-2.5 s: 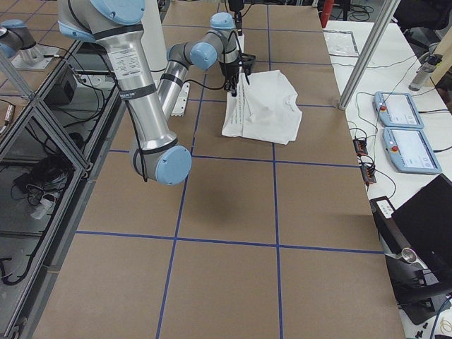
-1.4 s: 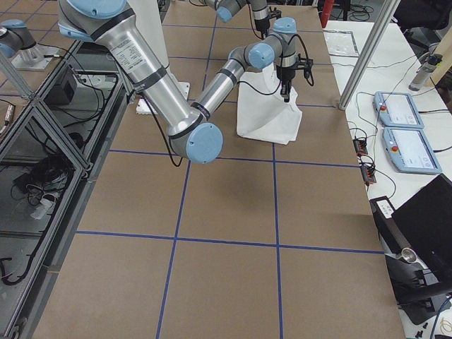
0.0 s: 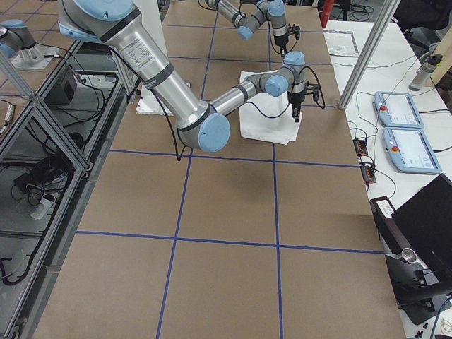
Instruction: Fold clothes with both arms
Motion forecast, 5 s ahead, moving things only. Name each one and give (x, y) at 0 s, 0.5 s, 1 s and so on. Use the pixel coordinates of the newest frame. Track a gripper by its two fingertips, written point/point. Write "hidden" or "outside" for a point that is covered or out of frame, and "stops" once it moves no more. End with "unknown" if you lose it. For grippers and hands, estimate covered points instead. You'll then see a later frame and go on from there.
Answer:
white shirt: (269, 108) (269, 108) (269, 108) (269, 108) (269, 108) (269, 108) (269, 104) (268, 89) (275, 83) (282, 78) (284, 76)
robot's left gripper: (285, 63)/(285, 63) (283, 59)/(283, 63) (264, 58)/(263, 65) (247, 69)/(246, 75) (245, 72)/(243, 78) (244, 76)/(243, 79) (245, 73)/(245, 73) (266, 54)/(266, 55) (295, 46)/(295, 47) (303, 43)/(302, 48) (298, 39)/(295, 47)
robot's right gripper: (297, 122)/(297, 122) (299, 121)/(298, 128) (297, 116)/(298, 128) (296, 114)/(297, 127) (296, 114)/(296, 126) (295, 114)/(295, 126) (294, 112)/(295, 125) (293, 110)/(293, 123) (290, 104)/(289, 117) (287, 95)/(286, 107) (288, 88)/(288, 100)

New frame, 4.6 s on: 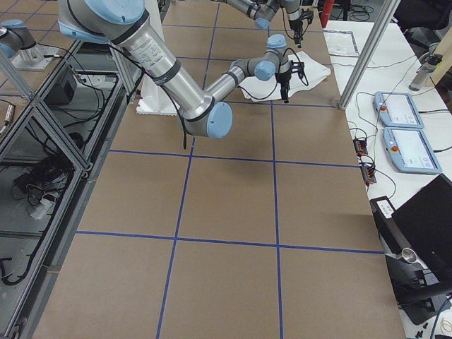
white shirt: (284, 76) (284, 76) (284, 76) (284, 76) (284, 76) (283, 76) (282, 76) (278, 80) (270, 89) (262, 98) (259, 100)
robot's left gripper: (301, 42)/(300, 48) (297, 38)/(294, 47) stops
robot's right gripper: (288, 91)/(287, 103) (288, 88)/(287, 99) (286, 89)/(285, 100) (285, 91)/(284, 100) (284, 93)/(284, 101) (284, 97)/(284, 98) (282, 91)/(282, 91) (269, 96)/(269, 96) (253, 106)/(253, 107) (242, 112)/(242, 112) (237, 110)/(236, 114)

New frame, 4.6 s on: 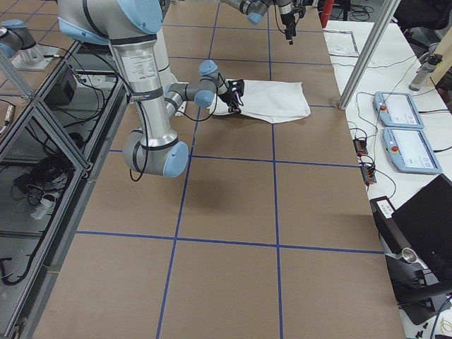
robot's right gripper: (240, 113)/(240, 113) (237, 105)/(236, 112) (240, 96)/(240, 106) (235, 98)/(236, 106) (235, 105)/(236, 113) (234, 108)/(235, 115) (234, 109)/(235, 116) (231, 113)/(234, 119) (227, 123)/(230, 129) (228, 112)/(232, 119) (222, 101)/(227, 110)

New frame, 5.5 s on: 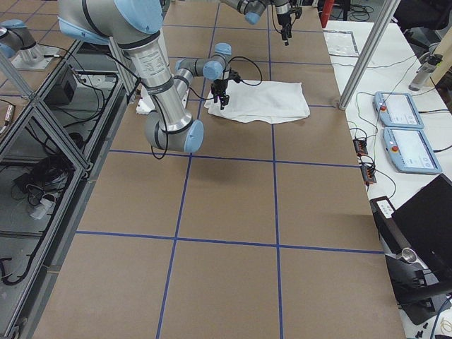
robot's left gripper: (290, 39)/(287, 46) (290, 39)/(287, 46) (290, 39)/(287, 46) (290, 39)/(287, 46) (290, 39)/(287, 46) (285, 38)/(282, 44) (265, 40)/(263, 43) (243, 54)/(242, 55) (230, 66)/(231, 66) (224, 75)/(225, 76) (218, 78)/(218, 81)
robot's right gripper: (216, 103)/(222, 110) (215, 106)/(218, 108) (217, 108)/(217, 108) (212, 114)/(212, 114) (204, 117)/(205, 118) (216, 103)/(220, 112) (223, 93)/(222, 107) (220, 98)/(216, 113) (218, 101)/(213, 116) stops

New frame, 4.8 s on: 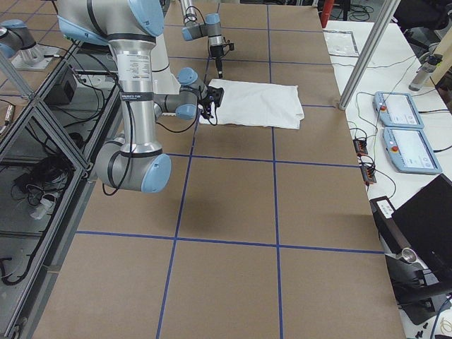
robot's left gripper: (221, 77)/(221, 79) (215, 80)/(215, 83) (214, 82)/(214, 84) (214, 84)/(214, 85) (214, 84)/(214, 85) stops
robot's right gripper: (217, 102)/(213, 117) (216, 103)/(212, 118) (216, 103)/(212, 118) (216, 102)/(211, 118) (214, 103)/(209, 118) (208, 109)/(199, 121) (209, 108)/(197, 118) (211, 105)/(200, 114) stops

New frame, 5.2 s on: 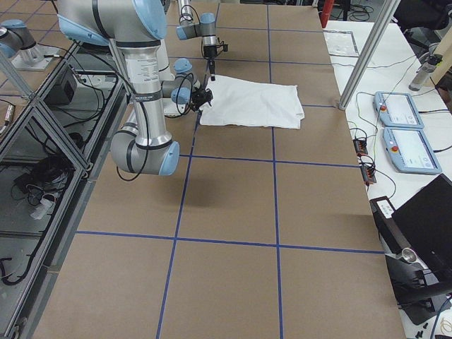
white shirt: (252, 104) (252, 103) (251, 103) (247, 100) (243, 97) (242, 95) (249, 96) (255, 97) stops
robot's left gripper: (214, 81)/(214, 82) (214, 81)/(214, 82) (213, 79)/(213, 79) (208, 68)/(208, 68) (213, 59)/(213, 59) (236, 56)/(236, 56) (252, 64)/(252, 64) (263, 74)/(263, 74) (269, 78)/(269, 79) (273, 70)/(273, 76) (278, 55)/(275, 61)
robot's right gripper: (210, 106)/(201, 113) (208, 109)/(205, 110) (205, 105)/(205, 105) (202, 95)/(202, 95) (206, 81)/(206, 82) (224, 80)/(224, 80) (250, 82)/(250, 82) (267, 92)/(267, 92) (272, 99)/(272, 100) (275, 96)/(272, 100) (272, 87)/(267, 98)

